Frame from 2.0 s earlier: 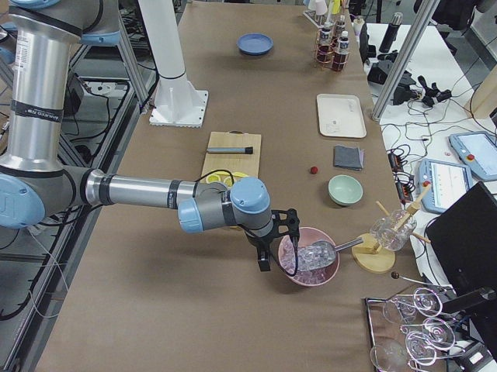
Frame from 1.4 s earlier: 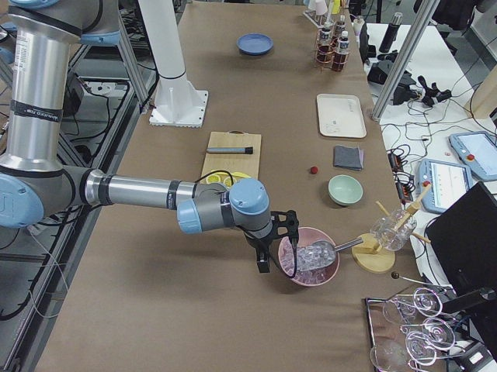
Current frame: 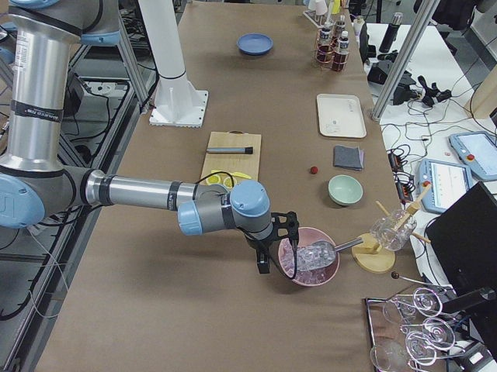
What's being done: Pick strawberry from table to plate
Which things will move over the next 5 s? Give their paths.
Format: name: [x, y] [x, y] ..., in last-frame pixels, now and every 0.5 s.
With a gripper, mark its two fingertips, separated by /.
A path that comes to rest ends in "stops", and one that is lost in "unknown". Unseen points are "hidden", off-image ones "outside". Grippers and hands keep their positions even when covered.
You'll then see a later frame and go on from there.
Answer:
blue plate: [255, 44] [255, 44] [255, 44] [255, 44] [255, 44] [255, 44] [261, 47] [270, 52] [277, 69] [275, 88] [268, 102]
right gripper: [264, 274]/[264, 262] [263, 273]/[263, 261] [261, 272]/[261, 260] [260, 271]/[260, 260] [262, 267]/[262, 256] [266, 262]/[266, 251] [276, 248]/[276, 238] [291, 228]/[290, 219] [301, 203]/[299, 194] [306, 185]/[304, 177] [308, 179]/[307, 171]
left gripper: outside outside outside [270, 27]/[270, 23] [268, 32]/[268, 28] [265, 37]/[265, 33] [268, 41]/[268, 37] [273, 44]/[273, 41] [277, 60]/[277, 58] [274, 78]/[274, 75] [267, 92]/[267, 89]

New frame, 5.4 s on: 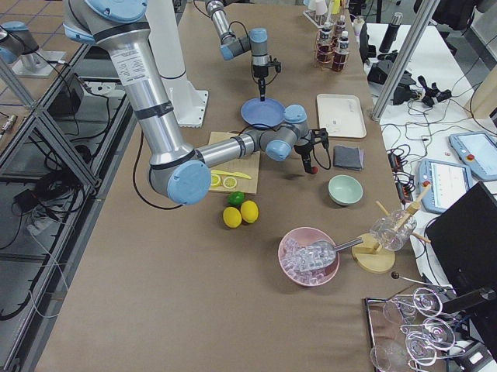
red strawberry: [314, 170] hidden hidden hidden hidden hidden [260, 112] stops
right gripper: [309, 174]/[308, 166] [313, 175]/[312, 167] [311, 162]/[310, 156] [308, 146]/[307, 142] [295, 134]/[295, 131] [277, 124]/[277, 120] [261, 117]/[262, 113] [282, 149]/[282, 143] [304, 181]/[303, 173] [312, 212]/[311, 203] [309, 243]/[308, 233]
left gripper: [262, 102]/[262, 99] [263, 102]/[263, 99] [270, 95]/[269, 91] [277, 86]/[276, 82] [282, 78]/[282, 73] [287, 69]/[287, 65] [291, 61]/[291, 57] outside outside outside outside

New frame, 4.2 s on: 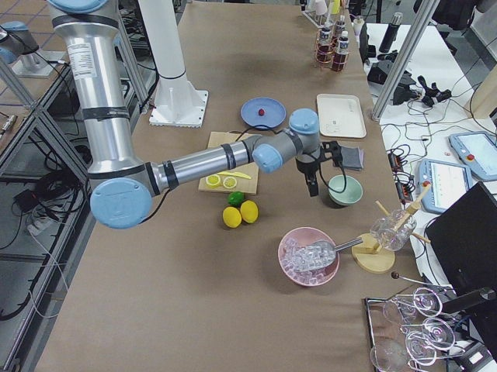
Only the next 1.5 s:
right gripper: [314, 196]/[312, 188] [310, 227]/[309, 217] [307, 258]/[306, 247] [304, 289]/[303, 277]

